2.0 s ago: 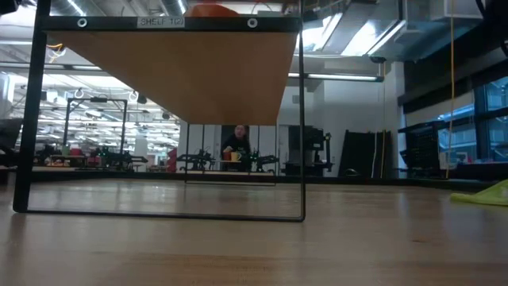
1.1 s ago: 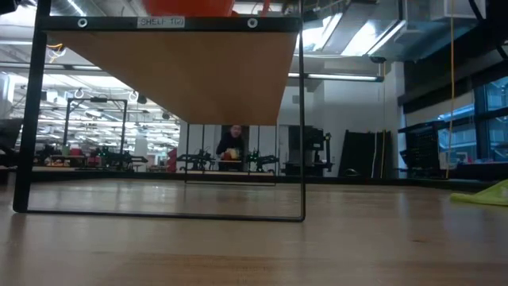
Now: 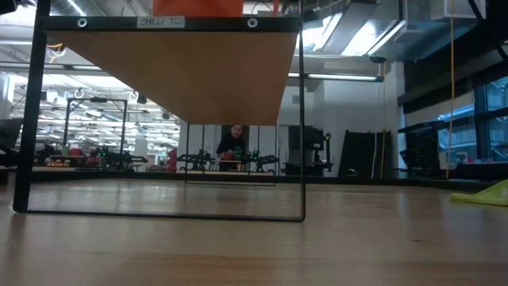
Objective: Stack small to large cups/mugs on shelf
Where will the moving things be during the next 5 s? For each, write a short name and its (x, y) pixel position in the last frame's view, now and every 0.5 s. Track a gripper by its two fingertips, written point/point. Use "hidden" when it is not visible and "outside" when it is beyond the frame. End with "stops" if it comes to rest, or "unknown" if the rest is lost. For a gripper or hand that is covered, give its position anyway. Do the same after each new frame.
robot's left gripper: outside outside outside outside outside outside (96, 8)/outside (121, 24)/(120, 14) (138, 32)/(138, 23) (140, 33)/(139, 24) outside
robot's right gripper: (213, 4)/(227, 17) outside outside outside outside outside outside/(261, 8) outside/(248, 10) outside outside outside

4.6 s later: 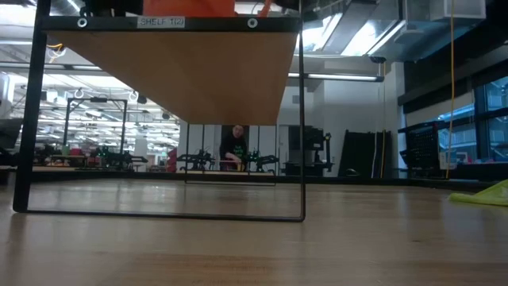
robot's left gripper: (138, 32)/(137, 23) outside outside outside outside (107, 33)/(101, 25) (119, 64)/(115, 58) stops
robot's right gripper: outside outside outside outside outside outside (444, 21)/(422, 33) (437, 38)/(416, 50) stops

